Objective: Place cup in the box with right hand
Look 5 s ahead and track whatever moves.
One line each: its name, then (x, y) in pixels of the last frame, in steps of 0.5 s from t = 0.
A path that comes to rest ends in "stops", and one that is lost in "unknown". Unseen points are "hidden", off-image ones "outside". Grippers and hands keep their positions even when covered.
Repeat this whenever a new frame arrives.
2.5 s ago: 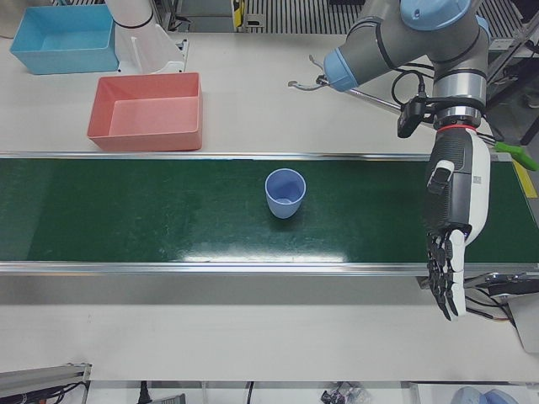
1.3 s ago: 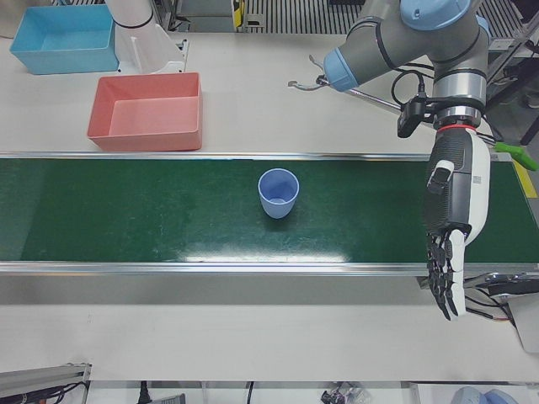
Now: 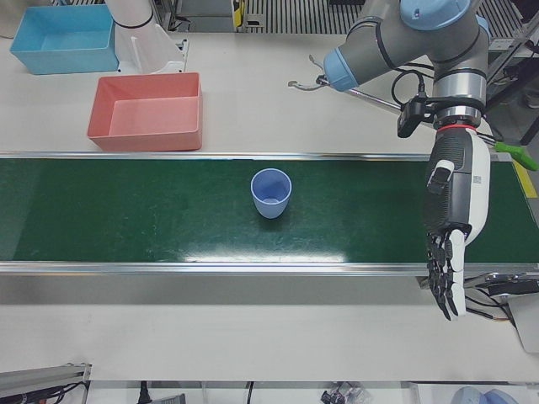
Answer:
blue plastic cup: (271, 193) (269, 193) (267, 193) (265, 193) (262, 193) (259, 193) (256, 193) (254, 193) (250, 193) (247, 193) (244, 193)

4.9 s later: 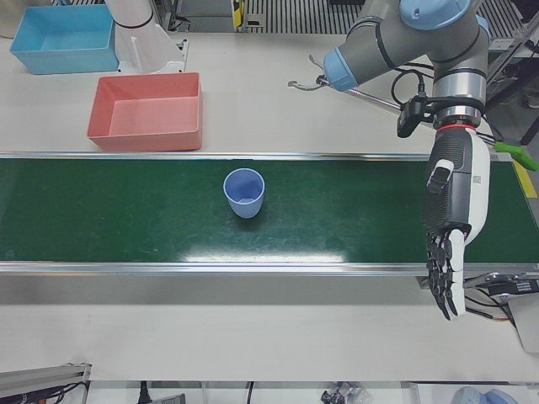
blue plastic cup: (244, 193) (241, 193) (238, 193) (235, 193) (232, 193) (229, 193) (227, 193) (225, 193) (222, 193) (219, 193) (216, 193)

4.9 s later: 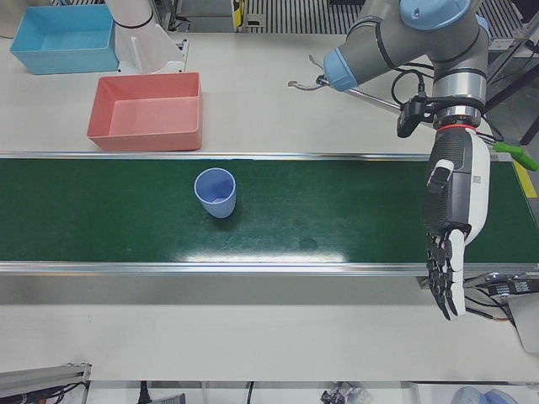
blue plastic cup: (216, 193) (214, 193) (212, 193) (209, 193) (206, 193) (202, 193) (200, 193) (197, 193) (195, 193) (192, 193) (189, 193)

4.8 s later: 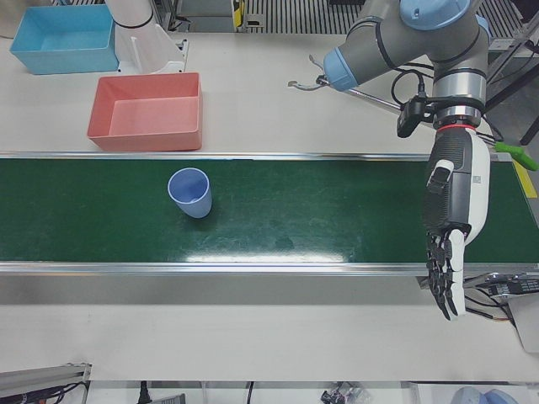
blue plastic cup: (190, 193) (188, 193) (186, 193) (183, 193) (180, 193) (178, 192) (176, 192) (173, 192) (170, 192) (166, 192) (163, 192)

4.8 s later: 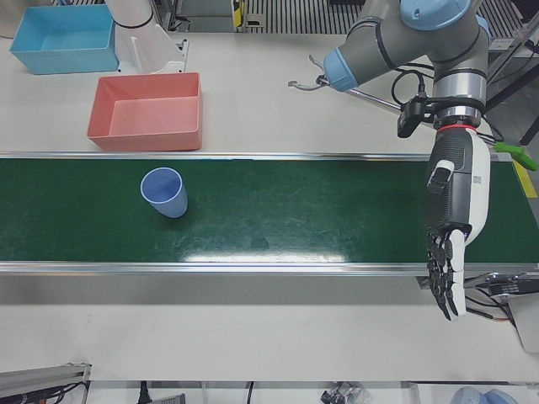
blue plastic cup: (164, 192) (162, 192) (160, 192) (157, 192) (154, 192) (150, 192) (148, 192) (146, 192) (144, 192) (141, 192) (138, 192)

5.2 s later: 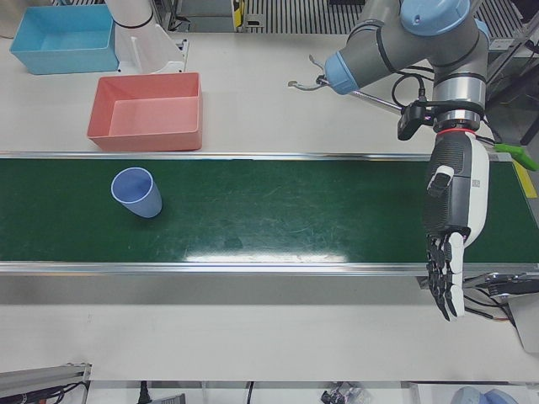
blue plastic cup: (137, 192) (134, 192) (131, 192) (128, 192) (125, 192) (122, 192) (120, 192) (117, 192) (114, 192) (111, 192) (109, 192)

